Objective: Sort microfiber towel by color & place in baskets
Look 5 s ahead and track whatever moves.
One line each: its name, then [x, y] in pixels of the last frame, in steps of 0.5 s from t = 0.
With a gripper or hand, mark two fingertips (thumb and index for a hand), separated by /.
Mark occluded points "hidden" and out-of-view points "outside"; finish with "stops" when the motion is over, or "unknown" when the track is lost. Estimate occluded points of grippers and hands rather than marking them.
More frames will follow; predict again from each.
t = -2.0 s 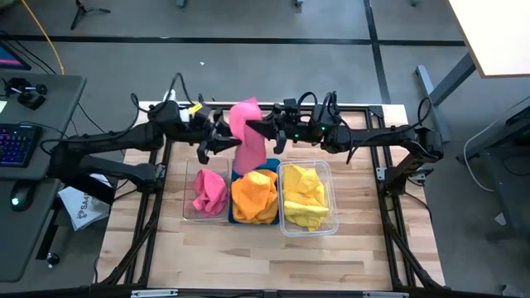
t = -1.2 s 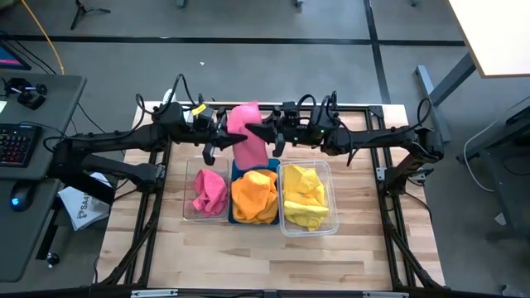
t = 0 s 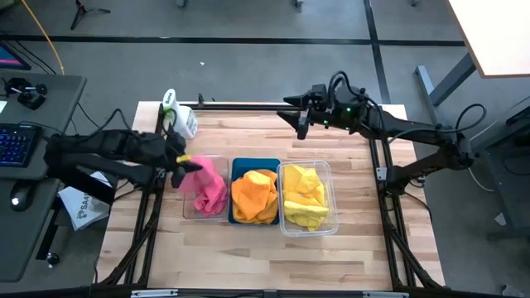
pink microfiber towel: [200, 175] [209, 189] [210, 194] stops
robot's left gripper: [201, 167]/[201, 167] [204, 195]/[204, 195] [211, 192]/[211, 192] [210, 197]/[209, 203] [198, 185]/[196, 196] [194, 148]/[196, 157] [198, 152]/[198, 152] [207, 156]/[207, 156] stops
robot's right gripper: [277, 112]/[283, 100] [280, 109]/[287, 98] [280, 110]/[287, 98] [280, 111]/[288, 100] [281, 109]/[289, 98] [309, 114]/[312, 108] [322, 138]/[322, 138] [329, 146]/[329, 146] [347, 166]/[347, 166] [341, 181]/[341, 181] [337, 180]/[337, 180]

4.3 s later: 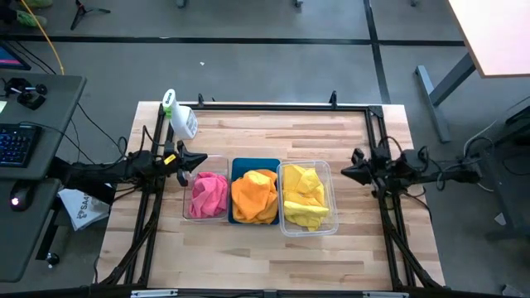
human hand: outside outside outside outside outside outside outside [0, 243]/[15, 236] [2, 214]/[22, 195] [1, 197]/[22, 181] [1, 199]/[18, 180]
robot's right gripper: [342, 171]/[342, 171] [338, 186]/[338, 186] [333, 176]/[333, 176] stops

